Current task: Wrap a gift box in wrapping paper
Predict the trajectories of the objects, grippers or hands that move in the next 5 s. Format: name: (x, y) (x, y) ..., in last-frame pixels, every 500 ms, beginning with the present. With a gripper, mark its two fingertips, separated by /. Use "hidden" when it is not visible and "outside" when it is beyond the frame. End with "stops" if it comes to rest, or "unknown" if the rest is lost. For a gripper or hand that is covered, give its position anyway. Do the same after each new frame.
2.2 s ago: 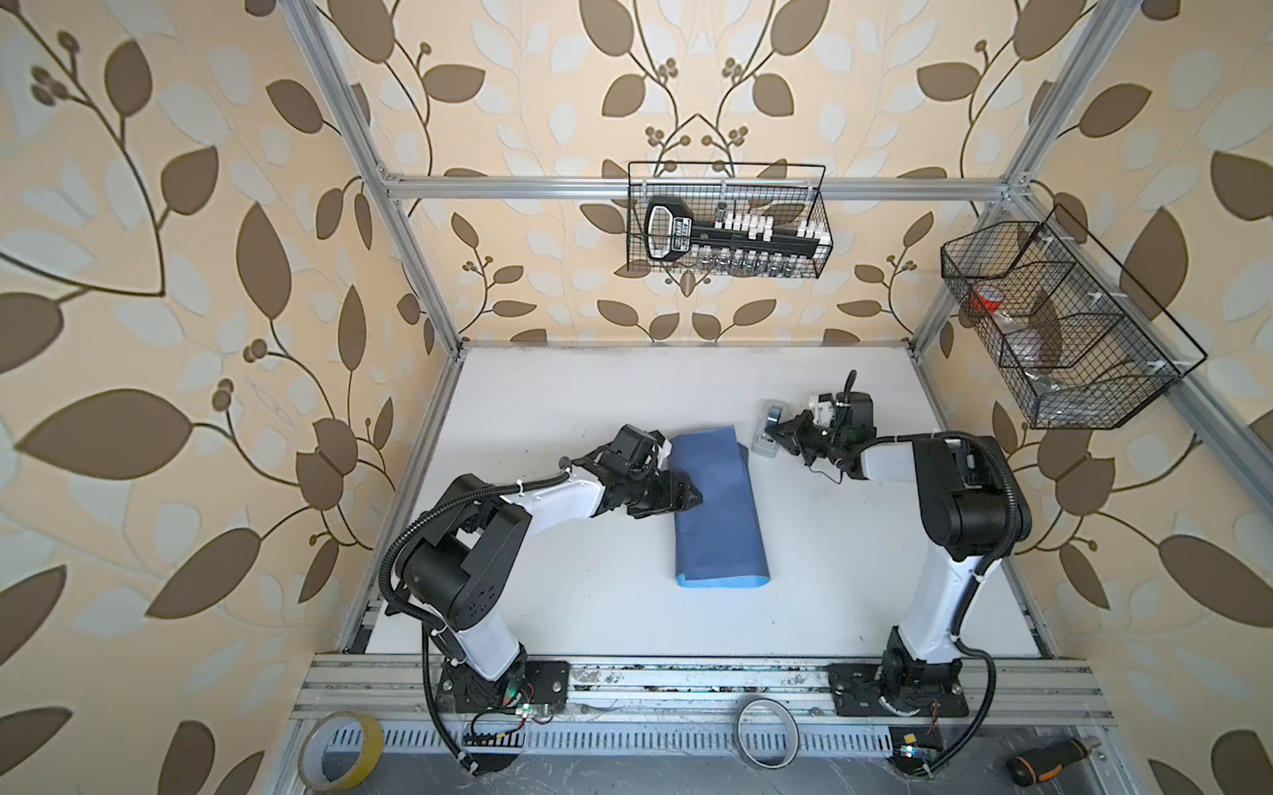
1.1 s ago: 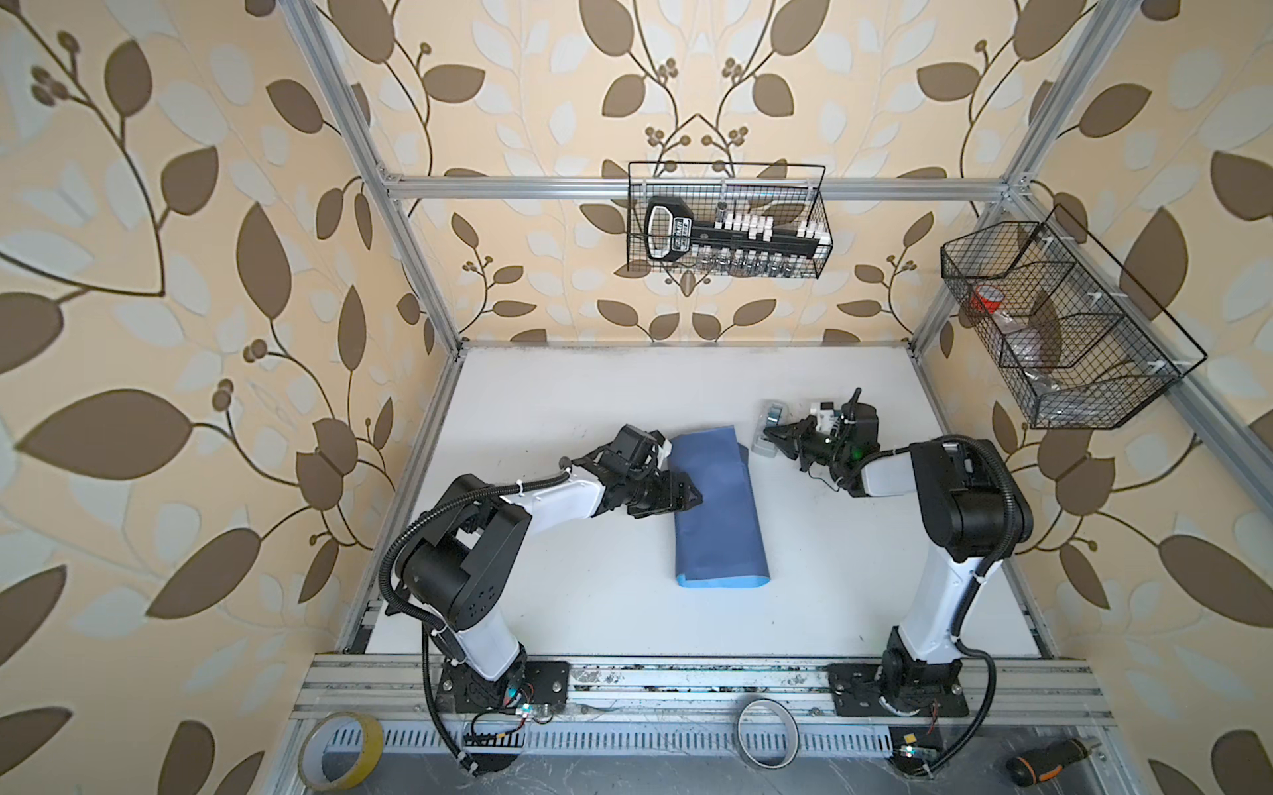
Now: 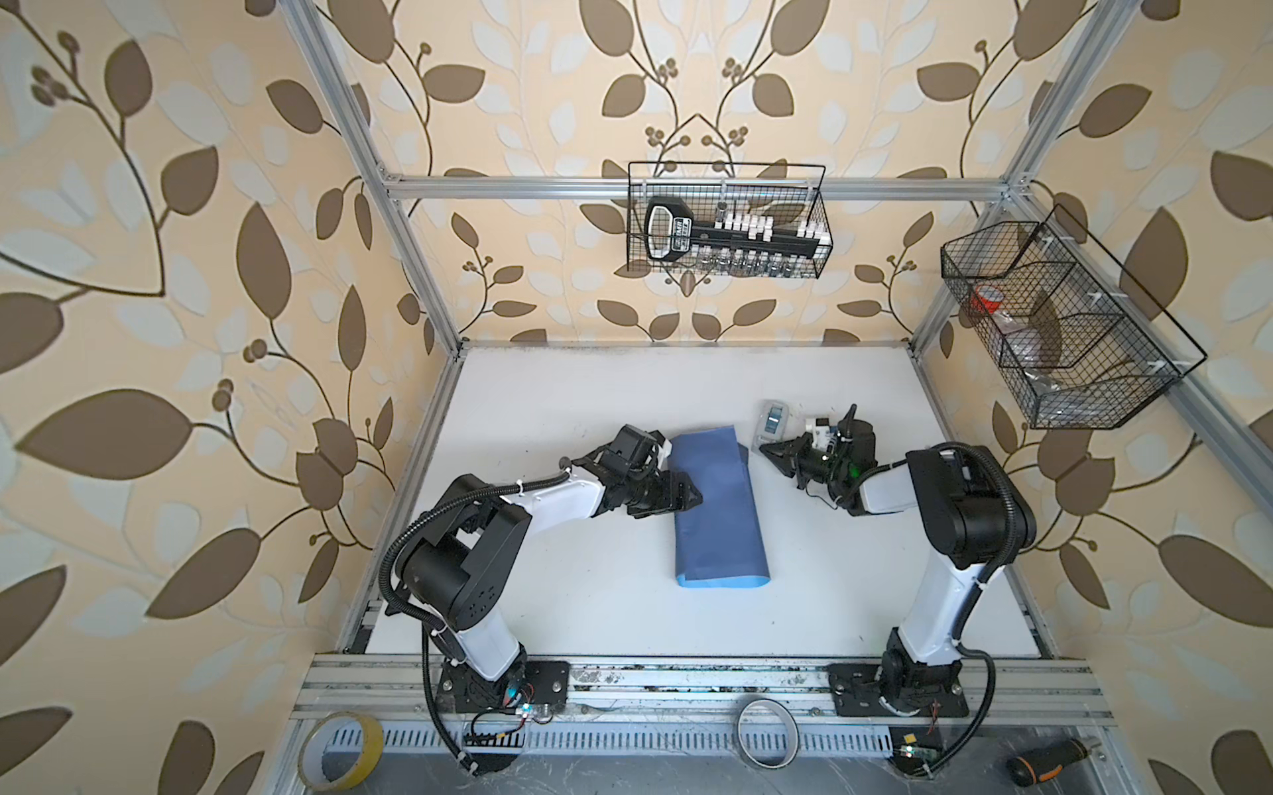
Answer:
robot's right gripper: (761, 448)/(761, 449) (762, 452)/(763, 452) (763, 458)/(764, 459) (778, 466)/(779, 467) (766, 471)/(766, 471) (747, 484)/(748, 485) stops

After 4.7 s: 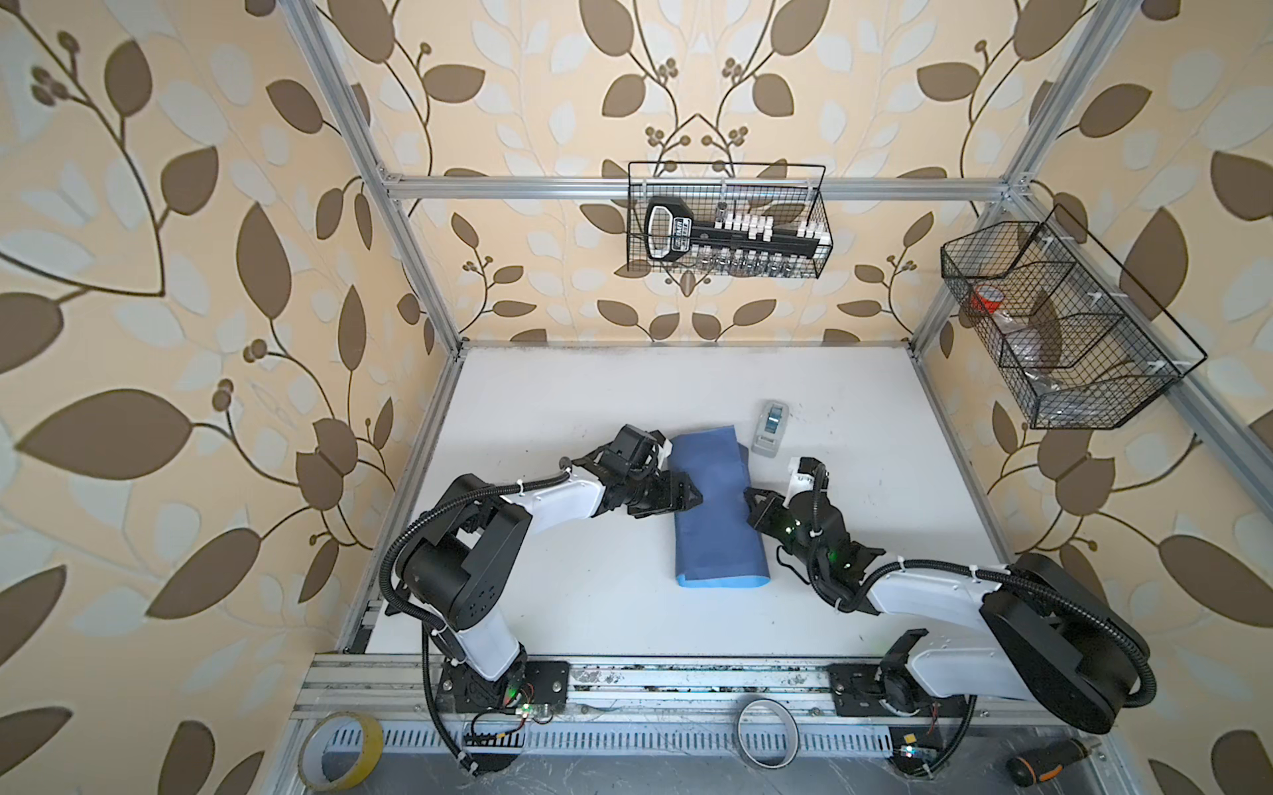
robot's right gripper: (747, 491)/(750, 493) (747, 491)/(751, 493) (748, 495)/(756, 498) (768, 494)/(784, 500) (749, 480)/(766, 480) (734, 493)/(754, 491) (728, 492)/(748, 492) (721, 490)/(745, 497) (742, 483)/(771, 489) (731, 502)/(760, 506) (718, 498)/(743, 504)

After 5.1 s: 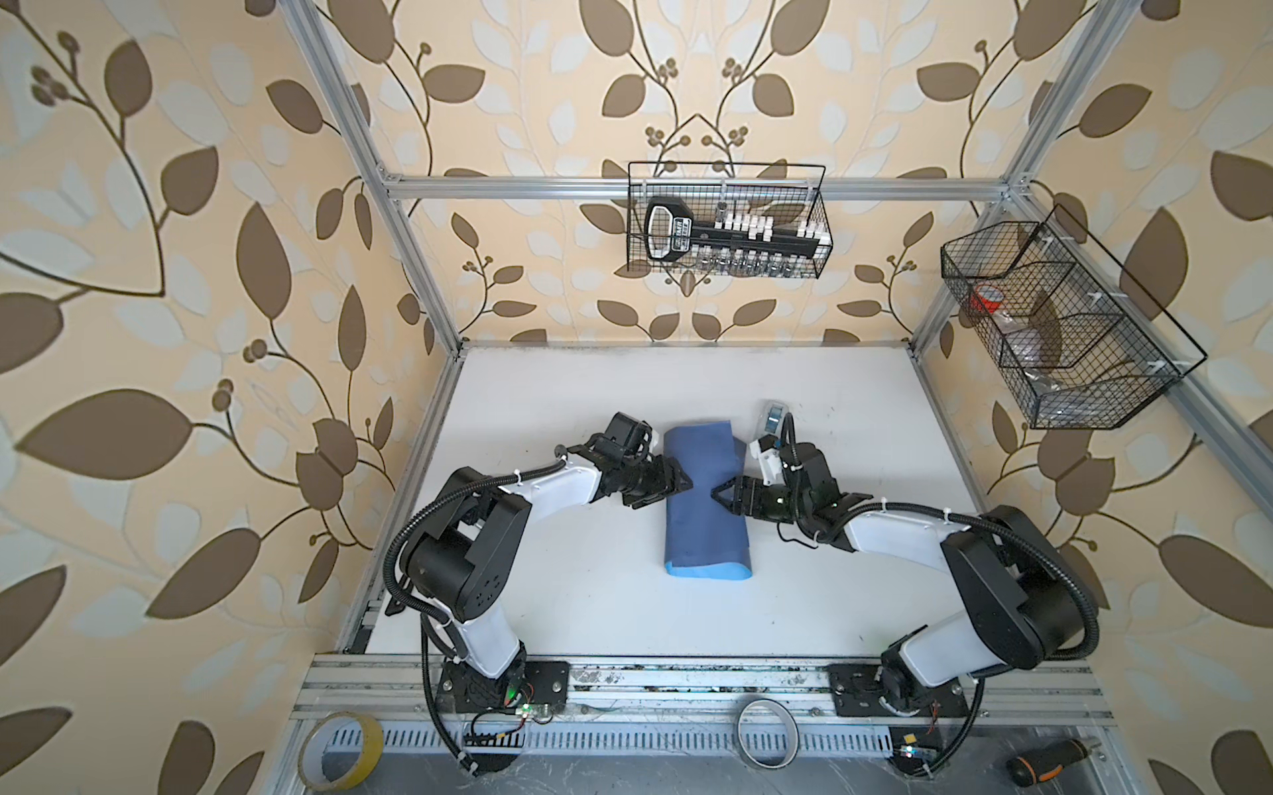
gift box in blue wrapping paper: (706, 501) (690, 481) stops
robot's left gripper: (663, 493)/(689, 483) (640, 480)/(670, 466) (650, 525)/(683, 525) (647, 528)/(680, 532) (645, 516)/(679, 523) (643, 521)/(672, 526) (646, 522)/(670, 527) (646, 527)/(672, 531) (651, 523)/(669, 525) stops
robot's right gripper: (713, 493)/(737, 499) (712, 467)/(742, 470) (710, 510)/(744, 502) (717, 516)/(751, 507) (717, 513)/(750, 504) (716, 516)/(748, 506) (719, 516)/(741, 509) (725, 519)/(741, 515) stops

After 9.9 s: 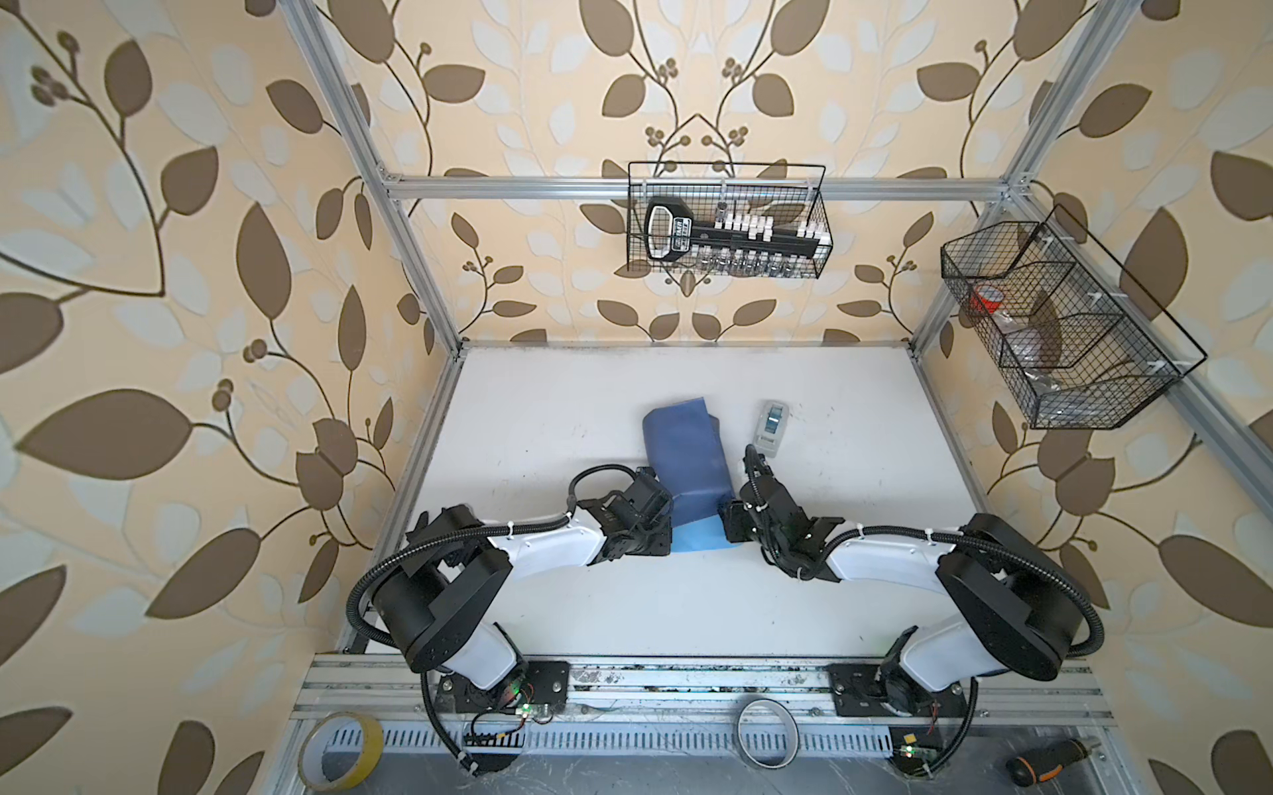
robot's left gripper: (651, 536)/(668, 537) (660, 537)/(664, 537) (665, 534)/(666, 534) (656, 529)/(676, 530) (655, 518)/(680, 519) stops
robot's right gripper: (720, 508)/(737, 507) (721, 512)/(739, 511) (721, 514)/(739, 513) (723, 514)/(741, 512) (722, 511)/(741, 510) (725, 513)/(744, 512) (754, 513)/(770, 513) (744, 511)/(763, 510) (725, 516)/(734, 514) (727, 510)/(743, 508) (728, 506)/(732, 505)

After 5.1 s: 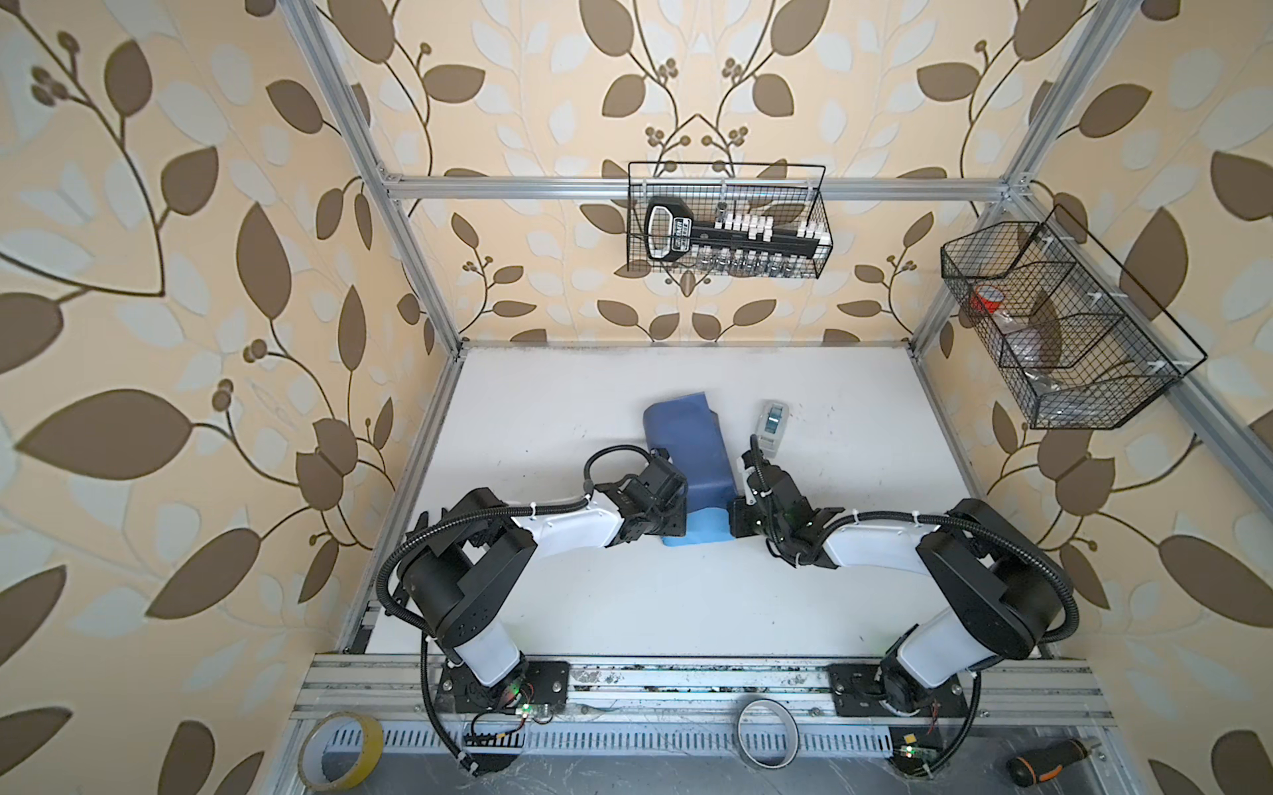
robot's left gripper: (658, 514)/(683, 515) (665, 514)/(672, 515) (668, 515)/(669, 515) (660, 509)/(684, 511) (656, 509)/(690, 512) (655, 504)/(693, 510) (654, 474)/(689, 491) (683, 446)/(698, 488) stops
robot's right gripper: (728, 506)/(731, 506) (727, 505)/(731, 505) (730, 502)/(747, 500) (751, 509)/(767, 508) (738, 508)/(752, 506) (734, 506)/(748, 504) (734, 506)/(748, 504) (733, 507)/(746, 506) (733, 507)/(747, 505) (731, 503)/(744, 502) (725, 500)/(738, 499)

